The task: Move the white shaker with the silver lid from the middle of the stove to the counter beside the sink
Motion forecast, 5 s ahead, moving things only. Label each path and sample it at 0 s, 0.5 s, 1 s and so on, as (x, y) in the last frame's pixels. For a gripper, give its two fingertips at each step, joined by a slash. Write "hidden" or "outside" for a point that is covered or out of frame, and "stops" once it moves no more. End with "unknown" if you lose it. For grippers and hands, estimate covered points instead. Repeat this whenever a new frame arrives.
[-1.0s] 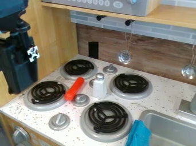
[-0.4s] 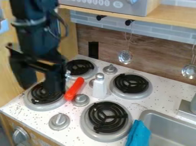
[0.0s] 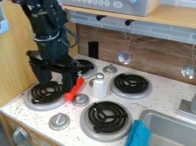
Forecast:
white shaker with silver lid: (100, 86) (100, 86) (100, 86) (100, 86) (100, 86) (100, 86) (101, 85) (105, 80) (117, 78) (126, 82) (132, 88)
black robot gripper: (45, 84)/(68, 91) (61, 80)/(82, 85) (74, 75)/(93, 79) (88, 73)/(106, 77) (91, 77)/(108, 82) (91, 80)/(107, 85) (95, 79)/(107, 83) (98, 73)/(111, 76) (110, 71)/(123, 74) (119, 74)/(132, 78) (125, 81)/(138, 85)

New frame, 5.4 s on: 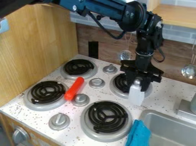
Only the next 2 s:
white shaker with silver lid: (137, 93) (138, 97) (138, 99) stops
black robot gripper: (130, 87)/(143, 91) (131, 91)/(144, 95) (130, 94)/(147, 99) (123, 88)/(143, 94) (116, 82)/(137, 88)

